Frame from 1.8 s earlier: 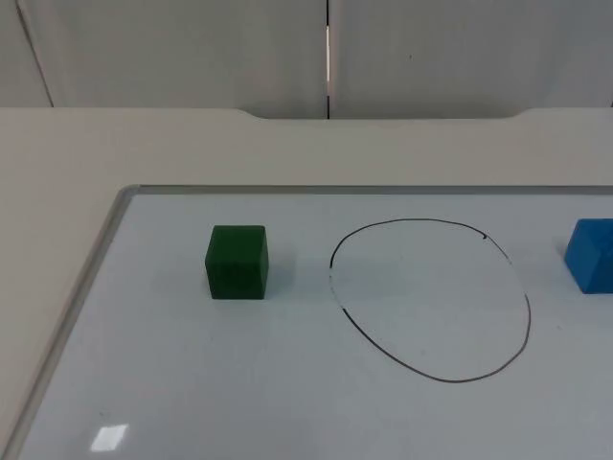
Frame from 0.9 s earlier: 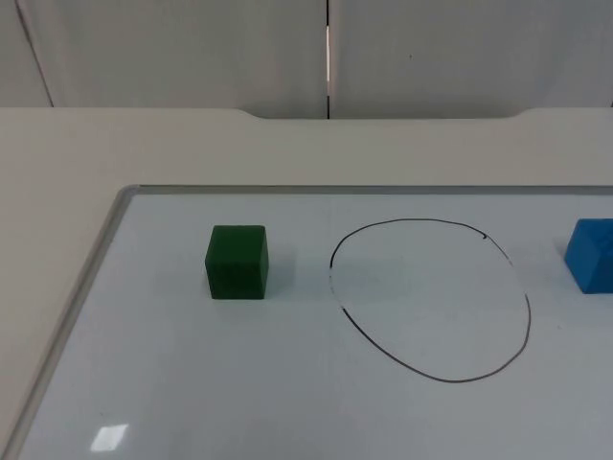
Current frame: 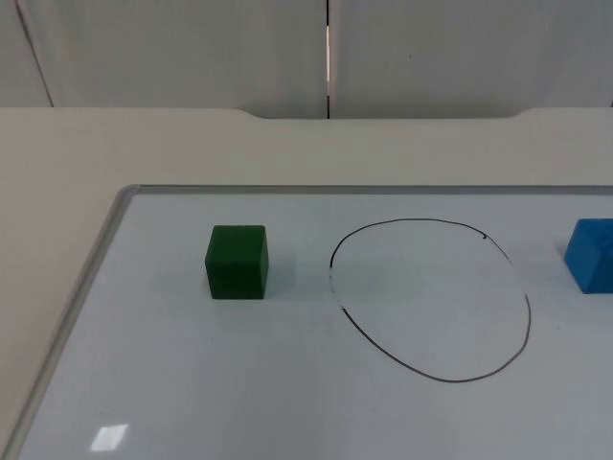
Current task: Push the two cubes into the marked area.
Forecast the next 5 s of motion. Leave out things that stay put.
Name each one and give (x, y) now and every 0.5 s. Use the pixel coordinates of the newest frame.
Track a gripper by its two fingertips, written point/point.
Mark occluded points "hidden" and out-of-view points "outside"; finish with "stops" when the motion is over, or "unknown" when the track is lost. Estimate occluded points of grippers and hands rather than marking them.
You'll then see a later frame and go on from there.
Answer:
green cube: (237, 262) (237, 262) (237, 262) (237, 262) (237, 262) (237, 262) (237, 262) (237, 262) (244, 262) (257, 263) (271, 264)
robot's left gripper: outside (58, 76)/(70, 71) (91, 141)/(92, 141) (158, 212)/(158, 212) (168, 223)/(168, 223) (179, 255)/(179, 255) (189, 262)/(189, 262) (195, 260)/(195, 260) (216, 268)/(216, 268) (231, 268)/(231, 268) (232, 268)/(232, 268)

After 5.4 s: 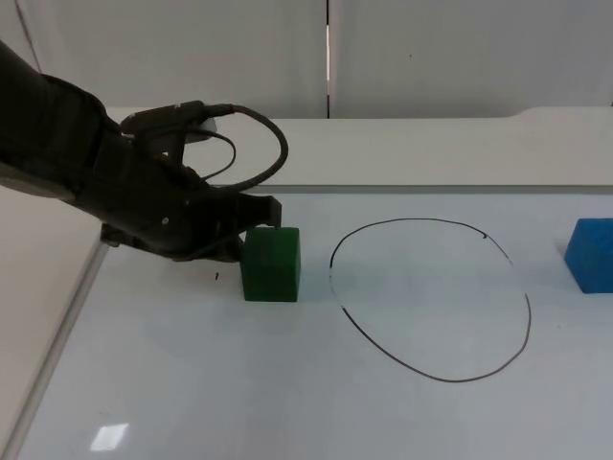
green cube: (271, 264) (287, 268) (298, 271) (313, 274) (332, 277) (350, 282) (365, 285) (382, 289) (392, 289) (400, 290) (410, 290)
robot's left gripper: (241, 254)/(241, 254) (261, 259)/(261, 259) (280, 266)/(280, 266) (284, 266)/(284, 266) (307, 278)/(307, 278) (317, 281)/(317, 281) (333, 290)/(333, 290) (353, 299)/(353, 299) (356, 302)/(356, 302) (368, 287)/(368, 287) (379, 285)/(379, 285)

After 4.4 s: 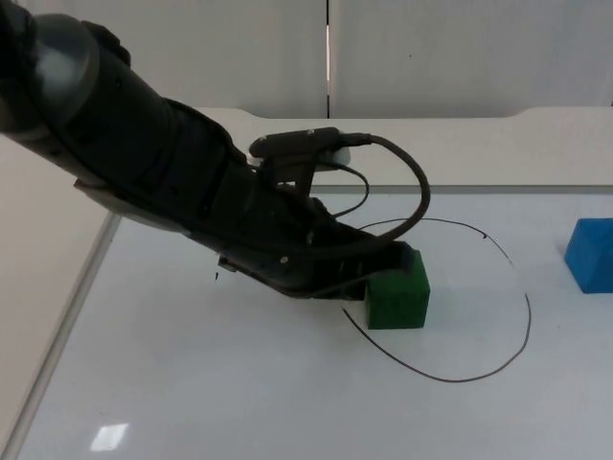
green cube: (397, 289) (408, 290) (415, 290) stops
robot's left gripper: (363, 297)/(363, 297) (376, 285)/(376, 285) (380, 289)/(380, 289) (306, 174)/(306, 174) outside outside (181, 13)/(181, 13) outside outside outside outside

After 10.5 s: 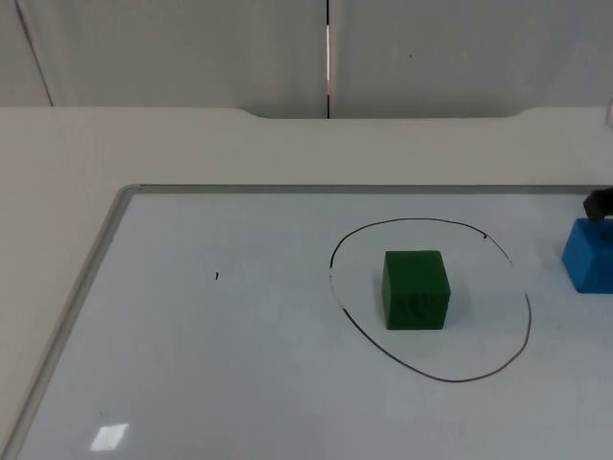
blue cube: (596, 256) (581, 257) (580, 257) (572, 257) (549, 260) (527, 264) (519, 265) (512, 266) (492, 269) (489, 270) (486, 271)
robot's right gripper: outside outside outside outside outside (588, 243)/(588, 243) (585, 243)/(585, 243) (586, 251)/(586, 251) (554, 260)/(554, 260) (554, 264)/(554, 264) outside

